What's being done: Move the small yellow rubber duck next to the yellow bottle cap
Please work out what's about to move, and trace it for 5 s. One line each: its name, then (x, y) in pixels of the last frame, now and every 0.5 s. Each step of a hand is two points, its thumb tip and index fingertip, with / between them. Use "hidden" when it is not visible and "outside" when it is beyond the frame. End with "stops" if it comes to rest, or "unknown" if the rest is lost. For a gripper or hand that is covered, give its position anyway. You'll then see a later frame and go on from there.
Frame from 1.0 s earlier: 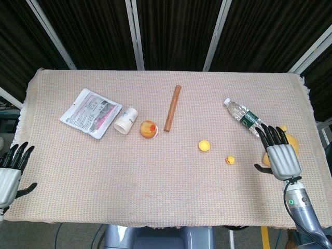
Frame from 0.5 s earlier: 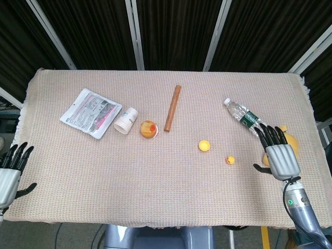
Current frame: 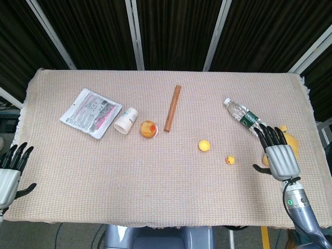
small yellow rubber duck: (230, 160) (230, 160) (230, 160) (230, 160) (230, 160) (230, 160) (230, 161) (230, 161) (229, 160) (219, 157) (204, 152)
right robot hand: (253, 165)/(254, 128) (252, 165)/(252, 128) (241, 163)/(240, 127) (230, 166)/(231, 135) (228, 168)/(228, 146) (227, 169)/(227, 151) (228, 167)/(230, 155) (227, 166)/(230, 157) (226, 165)/(229, 156) (217, 162)/(219, 153) (202, 157)/(204, 147)

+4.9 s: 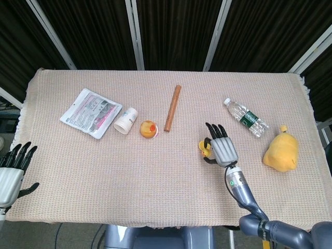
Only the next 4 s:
small yellow rubber duck: (206, 153) (198, 148) (196, 147) (199, 145) (203, 145) (204, 144) (204, 143) (206, 141) (207, 141)
right robot hand: (204, 158)/(205, 147) (196, 153)/(197, 143) (193, 152)/(194, 142) (197, 151)/(198, 141) (201, 150)/(202, 140) (202, 150)/(203, 140) (203, 149)/(203, 139) (204, 147)/(204, 136) (210, 147)/(206, 122)

